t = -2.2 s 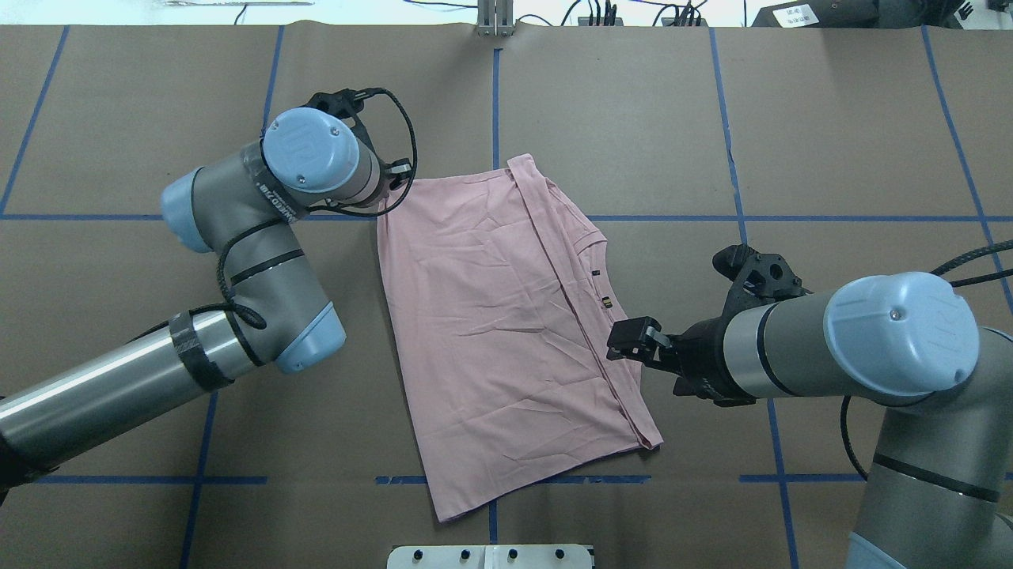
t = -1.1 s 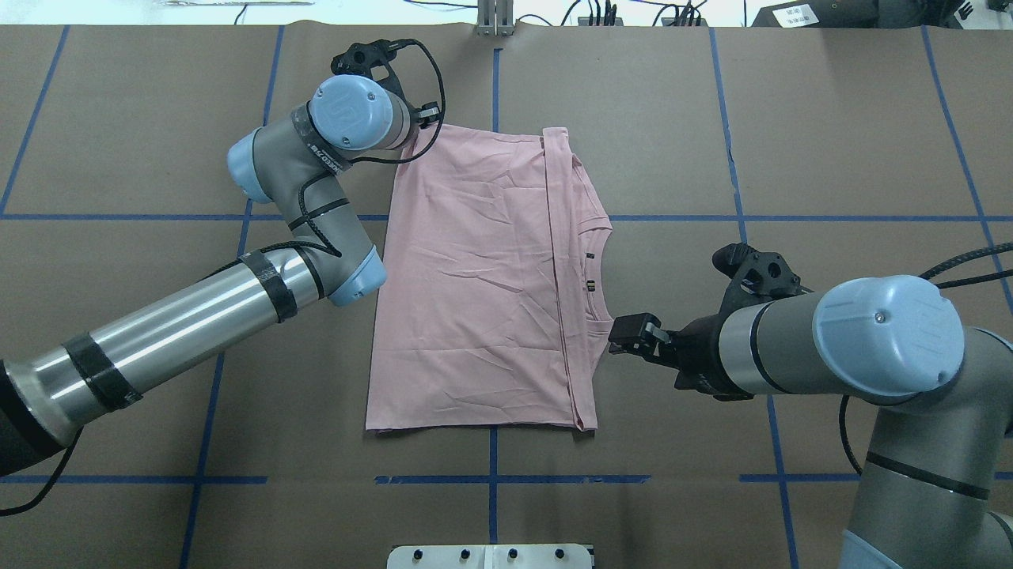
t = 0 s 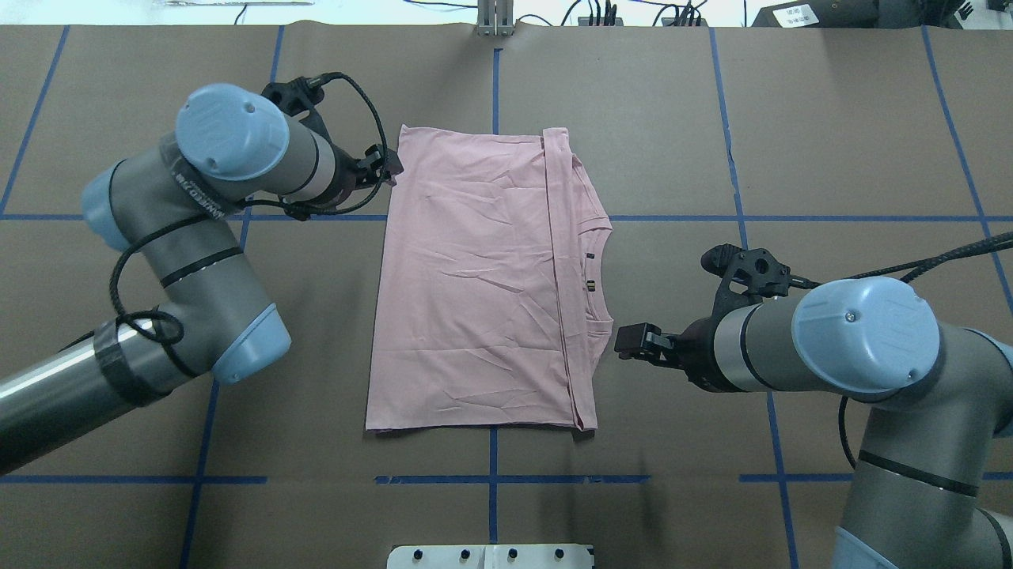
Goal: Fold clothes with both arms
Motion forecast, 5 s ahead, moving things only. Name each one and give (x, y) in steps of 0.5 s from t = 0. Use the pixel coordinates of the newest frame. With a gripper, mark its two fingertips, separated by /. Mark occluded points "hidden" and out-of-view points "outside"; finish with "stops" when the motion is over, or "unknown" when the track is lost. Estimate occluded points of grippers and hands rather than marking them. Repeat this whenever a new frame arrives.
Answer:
robot's left gripper: (336, 212)/(390, 186) (327, 351)/(381, 319) (343, 435)/(394, 397) (348, 450)/(398, 413) (352, 448)/(397, 415) (361, 439)/(400, 411) (374, 427)/(396, 411) (383, 411)/(385, 410) stops
robot's right gripper: (623, 351)/(686, 371) (609, 341)/(676, 350) (623, 324)/(691, 332) (622, 321)/(689, 329) (622, 319)/(689, 329) (624, 320)/(691, 329) (626, 320)/(693, 330) (626, 321)/(693, 330) (617, 335)/(684, 347) (586, 368)/(648, 391) (547, 361)/(603, 389)

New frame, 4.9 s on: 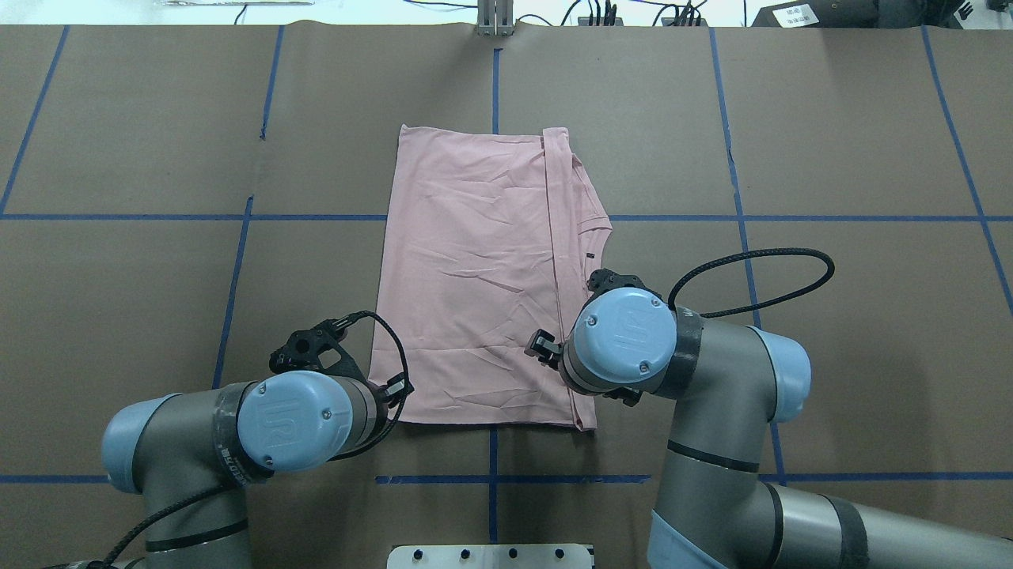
pink shirt: (488, 280) (488, 280) (488, 280) (488, 280) (488, 280) (491, 280) (491, 281) (489, 295) (488, 348) (488, 349) (493, 333)
robot's left gripper: (381, 406)/(382, 406) (382, 406)/(383, 406) (382, 405)/(383, 404) (382, 404)/(383, 404) (381, 404)/(382, 403) (381, 402)/(382, 401) (381, 403)/(383, 402) (383, 431)/(384, 431) (377, 478)/(379, 477) (380, 479)/(381, 478) (396, 404)/(397, 403)
robot's right gripper: (548, 361)/(605, 389) (548, 368)/(603, 395) (543, 382)/(598, 408) (543, 391)/(596, 416) (551, 396)/(587, 413) (563, 401)/(567, 403) (559, 396)/(562, 397) (567, 402)/(570, 403) (560, 456)/(564, 458) (561, 441)/(564, 443) (569, 386)/(573, 387)

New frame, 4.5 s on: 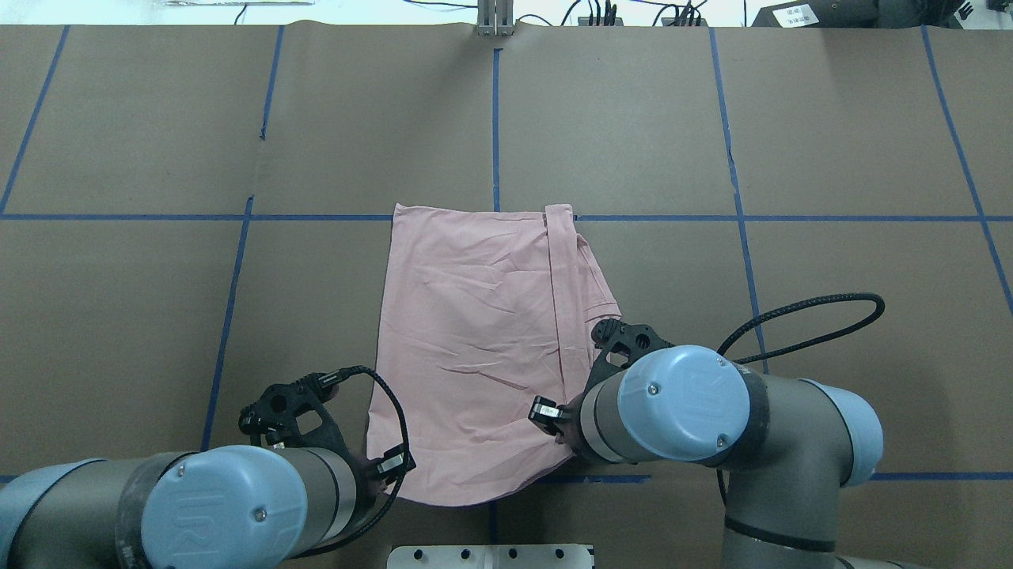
pink shirt: (488, 349) (493, 332) (499, 315) (505, 291) (513, 253) (518, 236) stops
robot's left gripper: (380, 477)/(382, 476) (396, 402)/(397, 401) (396, 360)/(397, 360) (405, 297)/(406, 296) (393, 194)/(413, 177) (367, 173)/(411, 136) (330, 167)/(381, 135) (183, 119)/(249, 101) outside/(20, 104) outside outside
robot's right gripper: (561, 439)/(565, 441) (569, 385)/(573, 386) (560, 351)/(564, 353) (556, 270)/(559, 272) (556, 175)/(561, 178) (542, 109)/(576, 131) (588, 73)/(641, 94) (780, 100)/(848, 92) (1011, 172)/outside outside outside

